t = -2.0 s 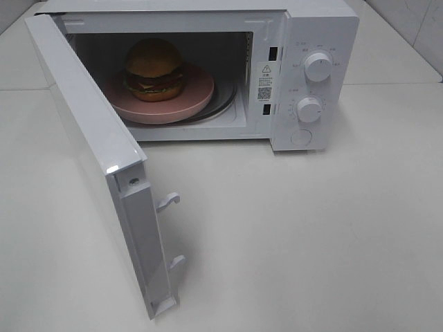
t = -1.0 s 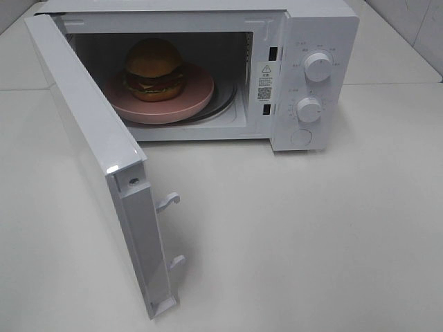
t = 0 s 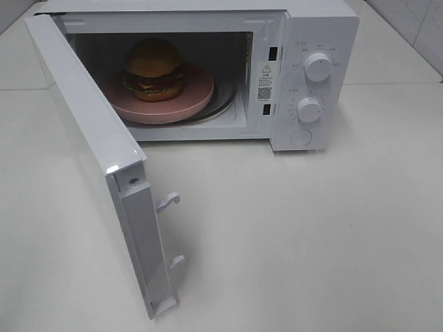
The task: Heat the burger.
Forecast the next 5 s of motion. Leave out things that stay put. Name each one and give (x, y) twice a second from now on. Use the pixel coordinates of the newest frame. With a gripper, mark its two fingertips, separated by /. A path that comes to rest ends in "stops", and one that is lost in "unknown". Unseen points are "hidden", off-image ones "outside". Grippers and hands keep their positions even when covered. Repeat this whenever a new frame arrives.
white microwave door: (97, 150) (97, 150) (97, 150) (97, 150) (97, 150) (97, 150) (112, 144) (146, 125) (165, 100) (165, 91) (165, 88)
left gripper: outside outside outside outside outside (28, 134)/(27, 98) (68, 135)/(67, 97) (107, 124)/(102, 90) (159, 109)/(148, 78) (212, 91)/(195, 65) (269, 97)/(251, 68)

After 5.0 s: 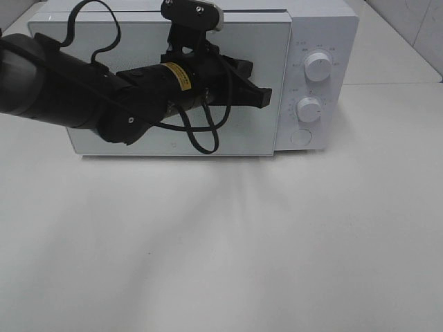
left gripper: (269, 97)/(251, 68) (287, 90)/(267, 62) (278, 142)/(273, 112) (258, 189)/(262, 158) (199, 214)/(175, 185) (141, 239)/(89, 212) (26, 210)/(0, 187) outside outside outside outside

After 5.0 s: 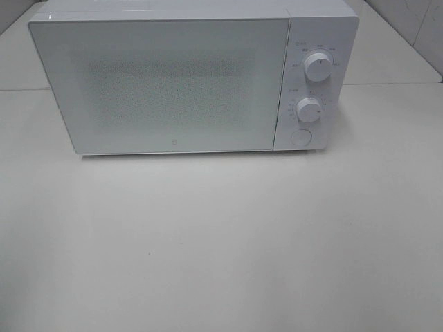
right gripper: outside outside outside outside outside outside outside outside (396, 57)/(436, 52) (389, 70)/(426, 65) (362, 77)/(399, 76)

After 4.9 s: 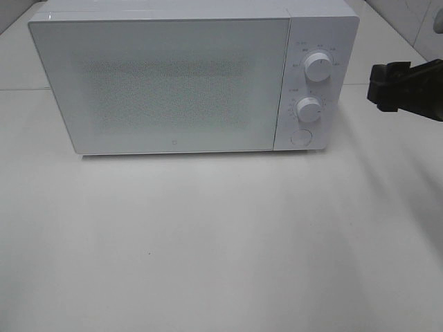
right gripper: (373, 73)/(408, 71) (331, 88)/(373, 91) (305, 112)/(348, 117) (294, 120)/(335, 123) (284, 114)/(328, 116) (275, 114)/(324, 115) (279, 108)/(325, 110) (286, 107)/(324, 109) (293, 107)/(322, 109) (298, 104)/(320, 113) (307, 99)/(311, 119)

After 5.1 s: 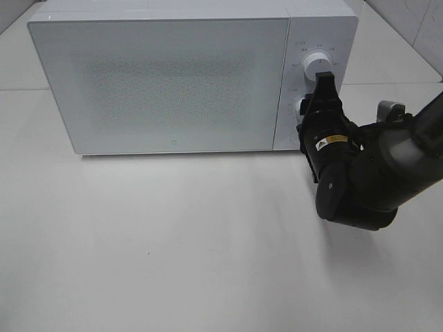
right gripper: (311, 98)/(307, 121) (314, 99)/(305, 120) (303, 98)/(297, 129) (293, 96)/(289, 138) (286, 92)/(285, 146) (284, 83)/(286, 151) (271, 92)/(287, 151) (257, 125)/(274, 132) (267, 185)/(282, 156) (348, 199)/(364, 163) outside

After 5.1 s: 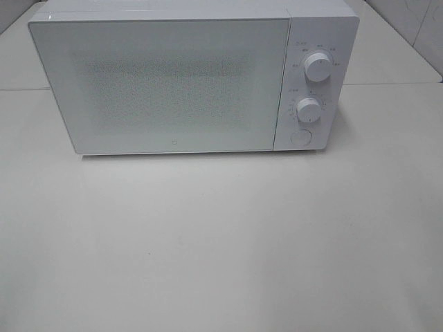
right gripper: outside outside outside outside outside outside outside outside (424, 94)/(433, 64) (411, 112)/(416, 98) (385, 142)/(387, 137)

